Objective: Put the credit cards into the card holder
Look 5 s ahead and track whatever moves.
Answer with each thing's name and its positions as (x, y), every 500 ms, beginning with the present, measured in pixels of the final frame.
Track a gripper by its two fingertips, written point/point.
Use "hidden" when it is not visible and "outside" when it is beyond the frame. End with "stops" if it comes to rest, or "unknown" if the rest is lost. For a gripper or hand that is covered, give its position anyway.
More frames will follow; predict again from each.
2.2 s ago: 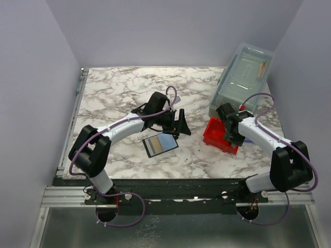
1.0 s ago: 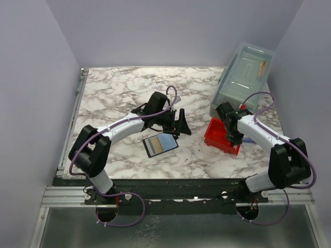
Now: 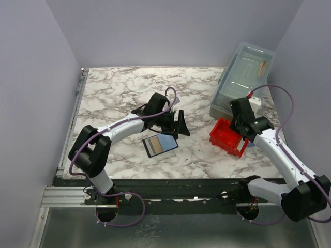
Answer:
black credit card: hidden hidden (163, 132) (163, 139) (164, 142) (165, 143) (164, 142) (161, 141) stops
robot's left gripper: (178, 135)/(189, 134) (140, 138)/(153, 132) (136, 149)/(146, 141) (141, 147)/(148, 141) (143, 147)/(149, 142) stops
robot's right gripper: (236, 125)/(236, 125) (194, 111)/(194, 111) (163, 130)/(163, 130) (165, 139)/(165, 139) (165, 141)/(165, 141) (167, 142)/(167, 142) (167, 142)/(167, 142) (163, 141)/(163, 141) stops

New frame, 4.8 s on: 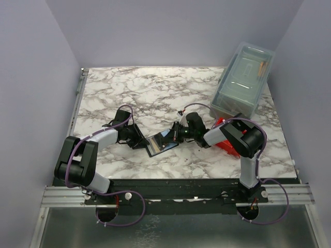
black card holder: (161, 143) (161, 143) (163, 144) (168, 143) (171, 142) (174, 141) (177, 140) (177, 140) (175, 140) (173, 141) (164, 141)
black credit card: (161, 142) (160, 142) (163, 142) (167, 141) (172, 141) (175, 139) (178, 138) (177, 139) (168, 141) (166, 142) (156, 142)
robot's left gripper: (145, 146)/(149, 143) (146, 146)/(148, 144) (145, 146)/(149, 143) (144, 149)/(152, 143) (150, 153)/(156, 147) (154, 153)/(159, 149) (157, 150)/(161, 147) (159, 149)/(162, 146) (161, 148)/(163, 146) (154, 148)/(156, 145) (146, 134)/(154, 131)
robot's right gripper: (162, 140)/(162, 140) (159, 142)/(159, 142) (157, 141)/(161, 142) (160, 140)/(168, 140) (165, 139)/(174, 138) (168, 139)/(178, 137) (173, 138)/(180, 137) (177, 139)/(183, 138) (170, 140)/(172, 140) (168, 141)/(173, 141) (156, 141)/(162, 140)

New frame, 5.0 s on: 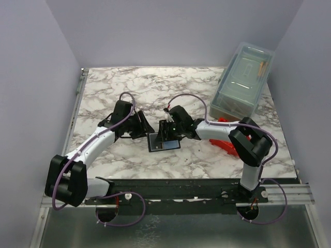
red plastic bin: (229, 137) (229, 137) (229, 137) (229, 137) (229, 137) (229, 137) (229, 138) (231, 139) (232, 140) (236, 140) (237, 140)
robot's left gripper: (146, 135)/(154, 131) (159, 127)/(171, 125) (170, 129)/(181, 127) (175, 134)/(186, 133) stops
robot's right gripper: (156, 141)/(162, 140) (193, 122)/(208, 125) (237, 133)/(251, 145) (238, 139)/(250, 149) (238, 141)/(248, 149) (239, 144)/(246, 150) (241, 145)/(247, 151) (242, 146)/(246, 150) (244, 147)/(245, 148) (245, 146)/(245, 146) (245, 132)/(245, 132)

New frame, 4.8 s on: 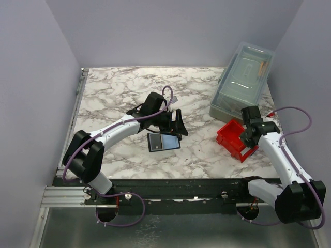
gold credit card with black stripe: hidden (205, 112) (195, 112) (187, 112) (178, 112) (164, 130) (158, 142) stops
robot's left gripper: (177, 135)/(188, 134) (180, 135)/(190, 134) (182, 124)/(186, 119) (181, 116)/(182, 114) (178, 114)/(178, 114) (159, 135)/(159, 135) (156, 145)/(156, 145) stops
robot's right gripper: (246, 143)/(246, 143) (224, 112)/(224, 112) (194, 113)/(194, 113) (190, 113)/(190, 113) (186, 114)/(186, 114) (167, 124)/(175, 126) (171, 134)/(182, 134) (174, 135)/(179, 135) stops

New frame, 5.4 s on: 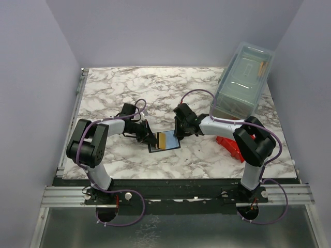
gold credit card with black stripe: (161, 141) (162, 139) (163, 139) (165, 139) (168, 140) stops
robot's left gripper: (158, 142)/(158, 142) (159, 141)/(159, 141) (160, 142)/(160, 141) (163, 142)/(163, 142) (164, 142)/(164, 142) (165, 145)/(167, 144) (163, 146)/(168, 143) (162, 148)/(168, 144) (165, 148)/(171, 145) (160, 146)/(166, 143) (164, 143)/(165, 143)
robot's right gripper: (175, 135)/(177, 135) (175, 135)/(177, 135) (171, 135)/(177, 136) (174, 139)/(179, 139) (174, 139)/(179, 139) (174, 138)/(178, 138) (173, 138)/(176, 138) (176, 139)/(180, 140) (174, 142)/(177, 142) (175, 141)/(179, 141) (172, 140)/(175, 140)

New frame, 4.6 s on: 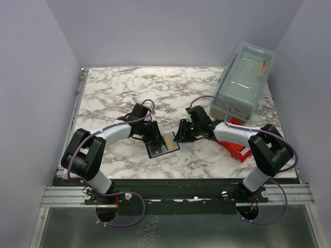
gold credit card with black stripe: (169, 142) (169, 142) (169, 142) (168, 142) (168, 142) (167, 142) (166, 142) (163, 143) (158, 146) (154, 147) (154, 147)
robot's left gripper: (161, 145)/(165, 143) (164, 144)/(164, 144) (163, 146)/(164, 146) (163, 146)/(163, 146) (163, 146)/(163, 146) (163, 146)/(163, 146) (162, 146)/(162, 145) (158, 142)/(159, 141) (147, 135)/(149, 133) (144, 129)/(150, 127) (174, 134)/(180, 133)
robot's right gripper: (174, 140)/(178, 141) (171, 140)/(175, 141) (170, 142)/(175, 143) (170, 143)/(174, 144) (169, 145)/(173, 145) (168, 145)/(172, 145) (166, 144)/(170, 145) (161, 144)/(165, 144) (154, 147)/(160, 147) (153, 146)/(163, 146) (208, 126)/(224, 133)

